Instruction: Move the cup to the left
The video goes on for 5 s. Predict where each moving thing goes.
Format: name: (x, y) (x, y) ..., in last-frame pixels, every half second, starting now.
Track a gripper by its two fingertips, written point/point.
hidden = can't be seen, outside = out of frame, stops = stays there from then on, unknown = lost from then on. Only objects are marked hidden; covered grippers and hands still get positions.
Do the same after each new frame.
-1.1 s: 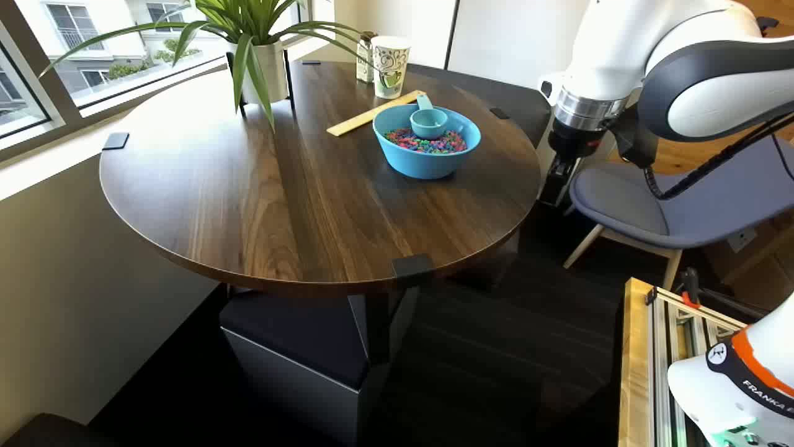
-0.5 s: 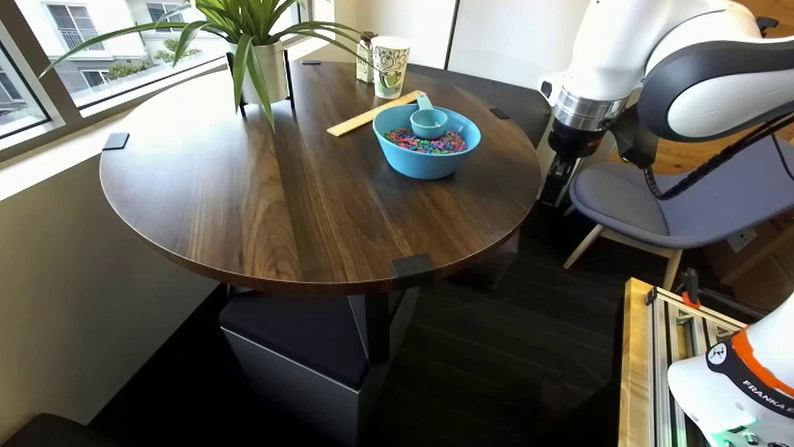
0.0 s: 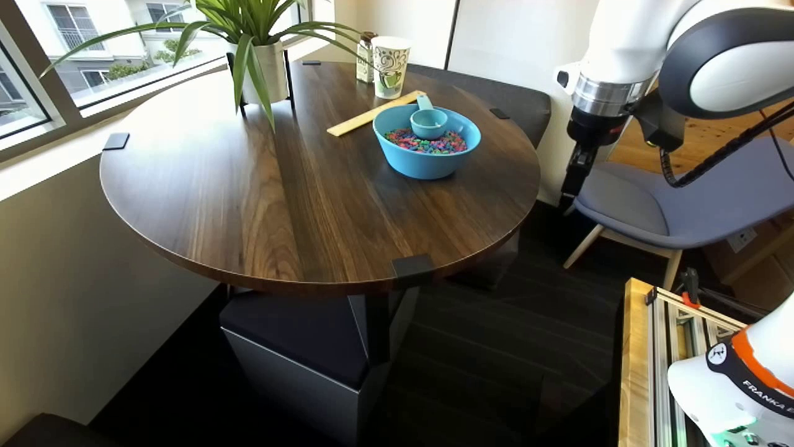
white patterned paper cup: (390, 67) (390, 67) (390, 67) (390, 67) (390, 67) (390, 67) (391, 67) (392, 67) (396, 54) (407, 20) (411, 24)
gripper: (576, 171)/(566, 201) (581, 127)/(566, 143) (493, 73)/(457, 68) (473, 56)/(435, 46) (462, 45)/(421, 30) (429, 56)/(393, 39) (425, 57)/(392, 38) (415, 65)/(402, 58) (424, 29)/(423, 28) outside outside

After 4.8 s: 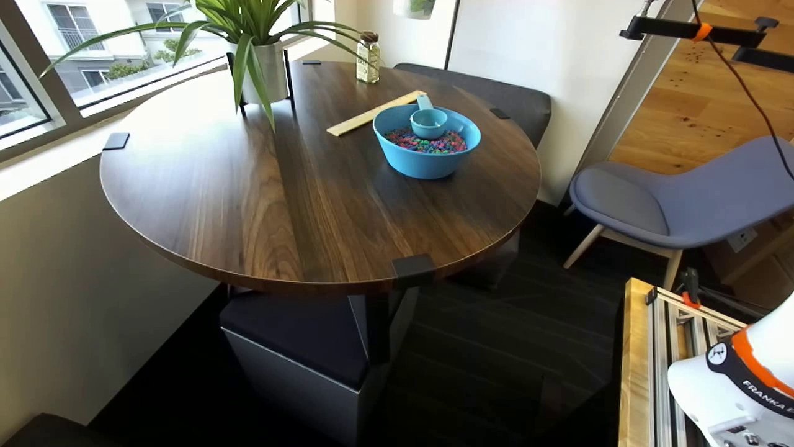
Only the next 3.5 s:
white patterned paper cup: (413, 0) (408, 61) (385, 65) (365, 113) (350, 148) (344, 155) stops
gripper: outside (441, 3)/(439, 2) outside (388, 64)/(386, 64) (387, 114)/(385, 114) (375, 121)/(373, 121) (408, 93)/(378, 86) (556, 47)/(545, 44)

